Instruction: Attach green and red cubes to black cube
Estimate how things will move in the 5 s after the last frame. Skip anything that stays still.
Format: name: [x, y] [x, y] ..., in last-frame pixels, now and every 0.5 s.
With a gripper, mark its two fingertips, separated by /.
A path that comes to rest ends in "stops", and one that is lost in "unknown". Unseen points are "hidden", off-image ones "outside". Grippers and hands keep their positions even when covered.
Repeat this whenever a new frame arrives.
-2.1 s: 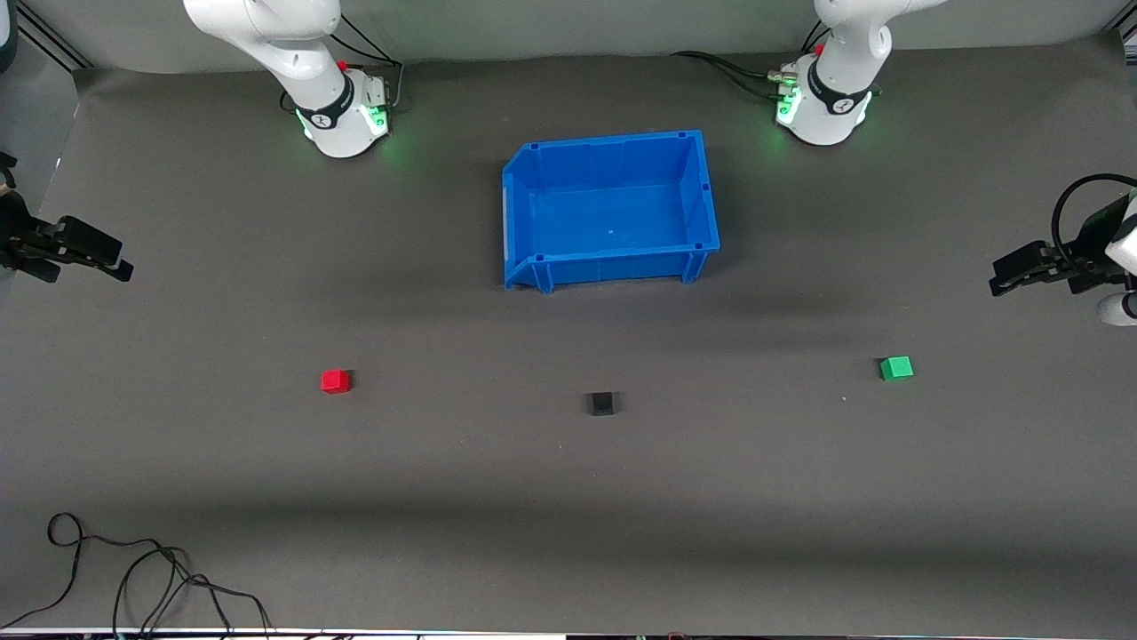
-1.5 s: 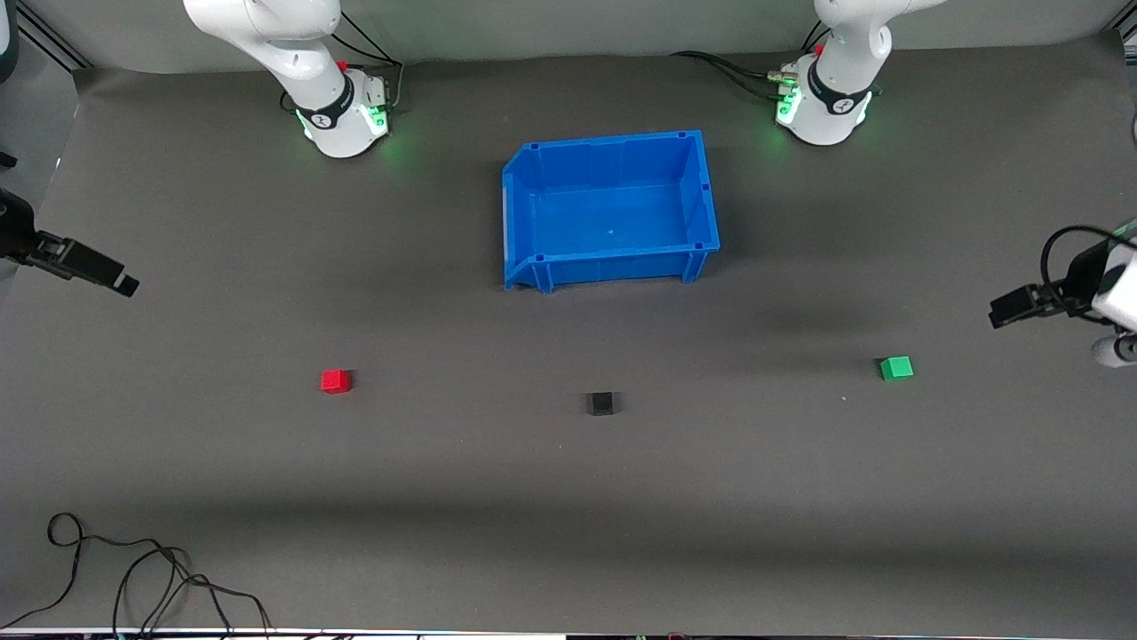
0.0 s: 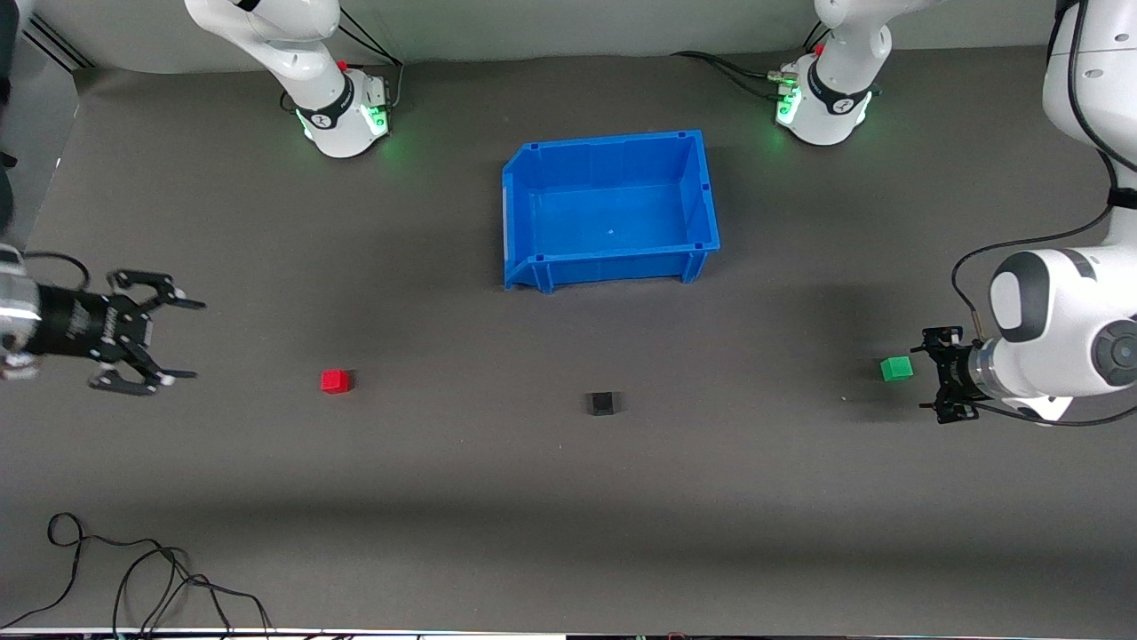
red cube: [336, 380] [336, 380] [336, 380] [336, 380] [336, 380] [336, 380] [333, 386] [329, 391] [347, 398] [409, 406] [471, 415]
green cube: [897, 368] [897, 368] [897, 368] [897, 368] [897, 365] [902, 373] [887, 385] [871, 397] [842, 406] [787, 406] [732, 407]
robot's left gripper: [925, 403]/[917, 353] [920, 397]/[910, 349] [906, 392]/[898, 346] [901, 387]/[894, 343] [896, 376]/[893, 357] [901, 384]/[897, 365] [900, 395]/[897, 374] [882, 410]/[878, 388] [852, 420]/[848, 399] [807, 433]/[801, 412] [734, 423]/[731, 402]
robot's right gripper: [200, 308]/[191, 372] [255, 352]/[251, 407] [294, 356]/[289, 405] [318, 356]/[313, 401] [331, 359]/[326, 403] [337, 361]/[332, 404] [339, 371]/[336, 398] [337, 380]/[335, 398] [333, 393]/[330, 413] [400, 401]/[399, 423] [475, 408]/[474, 430]

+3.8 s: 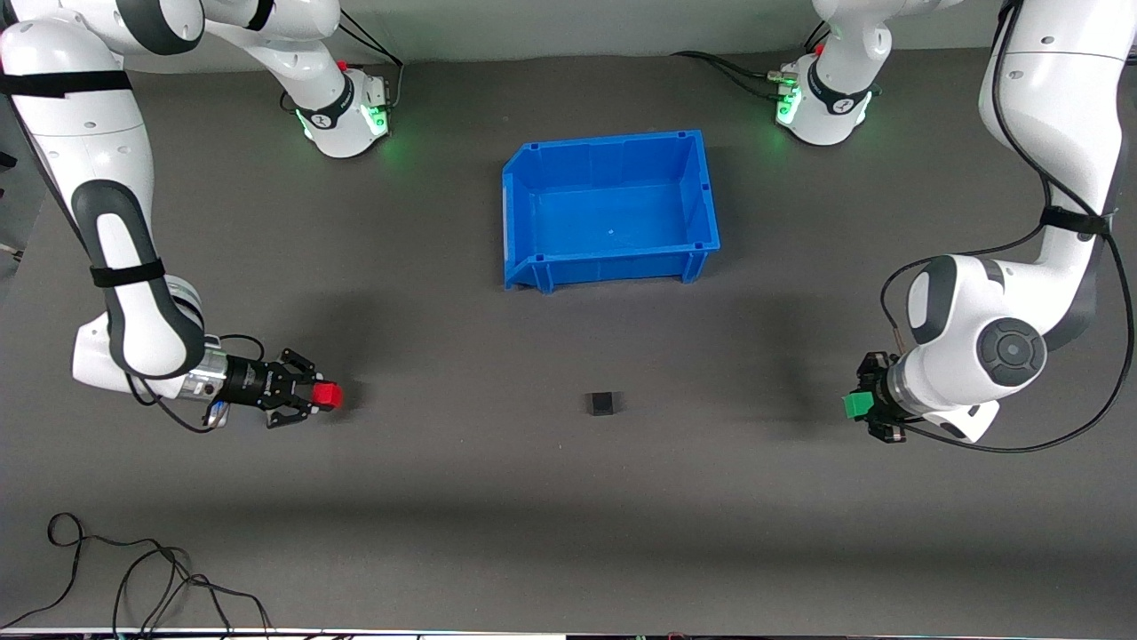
red cube: [327, 395] [389, 403] [451, 412] [518, 414] [544, 411] [569, 406] [576, 407] stops
green cube: [860, 405] [805, 406] [750, 407] [701, 400] [657, 405] [632, 407] [624, 404] stops
robot's left gripper: [861, 418]/[857, 396] [821, 429]/[816, 407] [762, 432]/[758, 411] [702, 411]/[699, 391] [661, 417]/[657, 397] [634, 418]/[631, 398] [624, 416]/[620, 396] [625, 415]/[621, 396] [626, 425]/[619, 386] [637, 440]/[628, 392] [707, 445]/[702, 391]
robot's right gripper: [334, 387]/[331, 406] [375, 398]/[374, 419] [449, 406]/[449, 428] [522, 406]/[522, 427] [549, 404]/[548, 424] [572, 400]/[570, 420] [579, 401]/[578, 420] [585, 397]/[583, 416] [585, 397]/[584, 416] [587, 398]/[585, 421] [585, 394]/[581, 444]

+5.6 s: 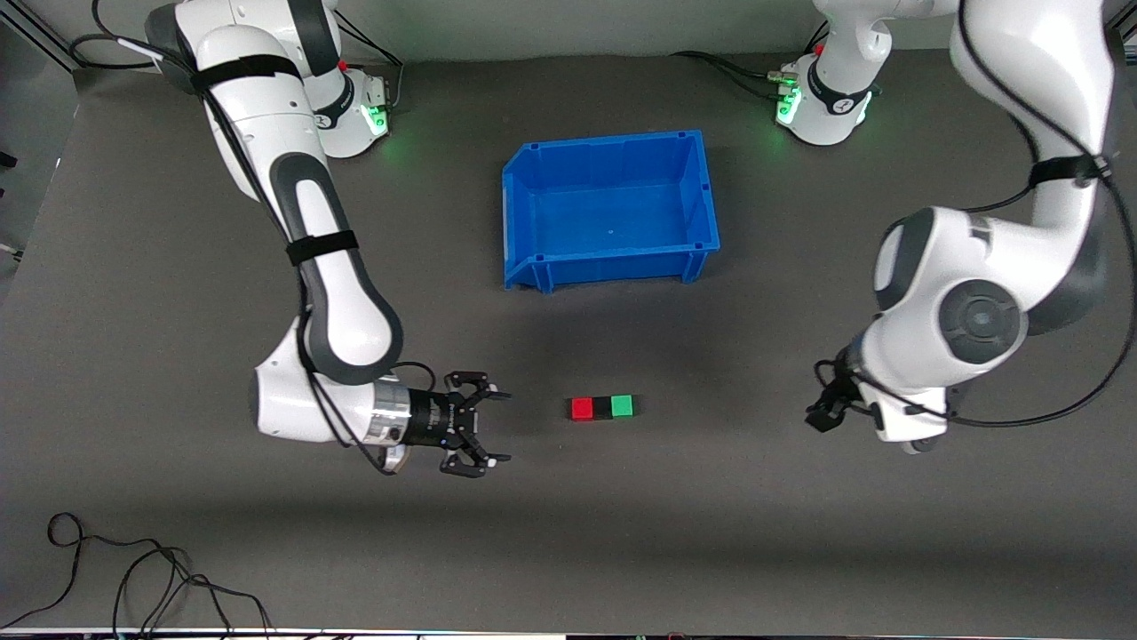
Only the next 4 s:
robot's left gripper: [812, 413]/[842, 365] [917, 365]/[972, 336] [940, 286]/[1002, 273] [967, 262]/[1034, 248] [986, 271]/[1063, 265] [982, 283]/[1055, 284] [994, 282]/[1070, 282] [994, 282]/[1071, 282] unknown
robot's right gripper: [509, 401]/[508, 456] [402, 374]/[411, 431] [259, 323]/[290, 370] [134, 291]/[185, 321] [69, 262]/[130, 276] [51, 268]/[118, 268] stops

